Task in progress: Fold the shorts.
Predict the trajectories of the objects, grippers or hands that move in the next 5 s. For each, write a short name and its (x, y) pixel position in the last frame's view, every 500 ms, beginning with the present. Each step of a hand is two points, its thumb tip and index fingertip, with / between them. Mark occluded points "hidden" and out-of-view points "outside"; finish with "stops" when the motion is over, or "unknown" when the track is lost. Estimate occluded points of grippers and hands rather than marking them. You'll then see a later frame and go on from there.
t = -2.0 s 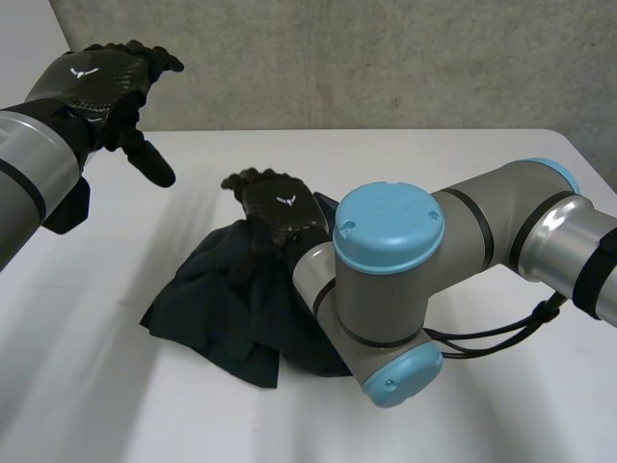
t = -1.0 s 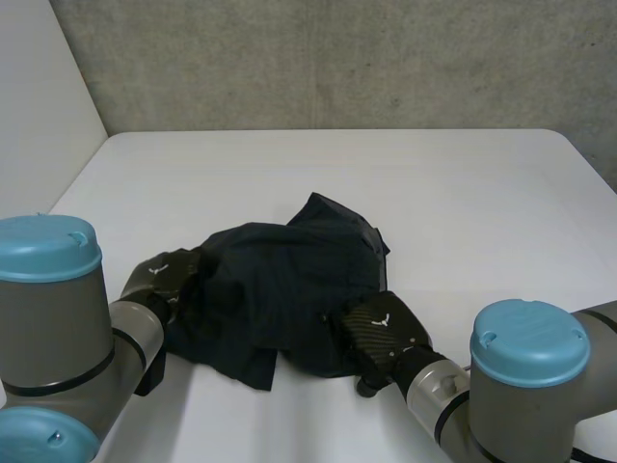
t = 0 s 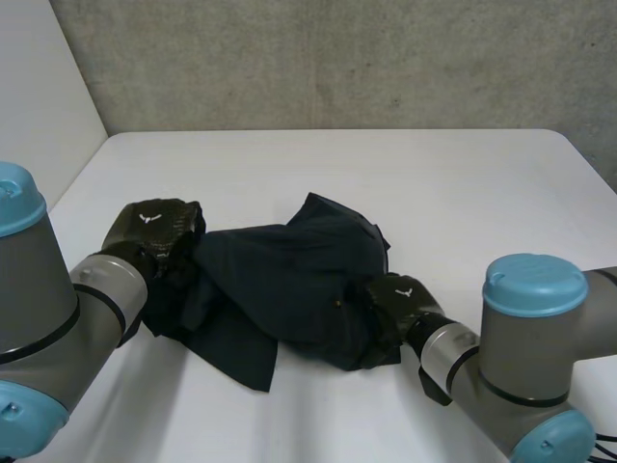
dark shorts: (276, 287) (265, 256) (281, 284) (317, 246) (312, 245) (311, 241) (314, 237) (316, 260) (317, 299) (323, 309) (326, 311)
left black-gloved robot hand: (191, 262)/(202, 236) (181, 265)/(195, 231) (181, 203)/(195, 175) (205, 214)/(219, 141) (205, 278)/(219, 206) (219, 336)/(233, 290) (200, 305)/(212, 275) (182, 315)/(195, 283) (182, 349)/(197, 315) (199, 359)/(217, 321) (211, 349)/(230, 309)
right black-gloved robot hand: (371, 352)/(362, 301) (445, 193)/(431, 159) (430, 178)/(417, 147) (422, 186)/(405, 110) (426, 280)/(404, 203) (425, 322)/(403, 268) (431, 284)/(416, 250) (451, 290)/(433, 252) (461, 320)/(439, 277) (452, 329)/(428, 289) (446, 330)/(424, 290)

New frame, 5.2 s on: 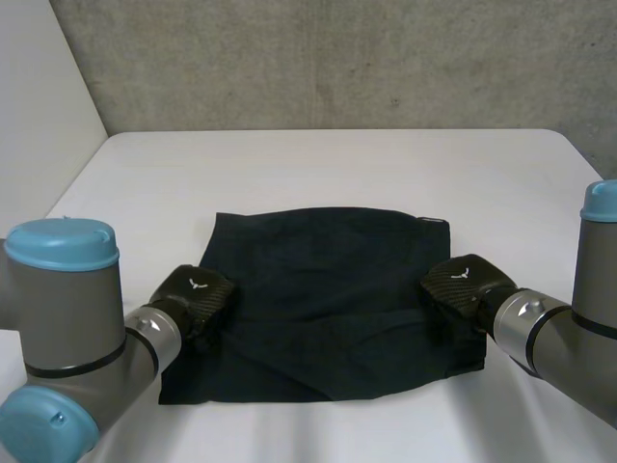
dark shorts: (326, 309) (323, 283) (312, 164) (308, 138) (308, 287) (318, 277) (324, 269) (327, 267) (330, 270) (335, 280) (330, 295)
left black-gloved robot hand: (214, 340)/(234, 299) (211, 300)/(229, 262) (195, 114)/(207, 81) (178, 171)/(191, 139) (174, 388)/(195, 352) (207, 285)/(222, 254) (232, 229)/(246, 187) (231, 263)/(250, 199) (215, 302)/(235, 228) (204, 296)/(222, 210) (232, 249)/(248, 156)
right black-gloved robot hand: (444, 328)/(424, 287) (446, 285)/(426, 245) (452, 108)/(436, 70) (447, 157)/(428, 121) (439, 355)/(410, 318) (434, 284)/(413, 247) (439, 246)/(420, 198) (449, 278)/(430, 221) (416, 310)/(401, 267) (338, 294)/(318, 252) (319, 269)/(286, 192)

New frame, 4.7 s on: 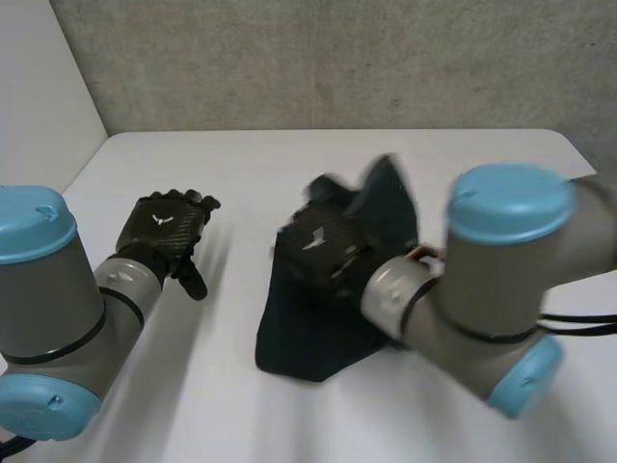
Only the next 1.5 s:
dark shorts: (337, 285) (328, 300) (327, 305) (325, 305)
left black-gloved robot hand: (200, 294)/(216, 204) (252, 254)/(266, 165) (273, 303)/(280, 223) (216, 178)/(229, 60)
right black-gloved robot hand: (307, 287)/(284, 246) (333, 274)/(302, 190) (392, 291)/(382, 216) (469, 173)/(458, 68)

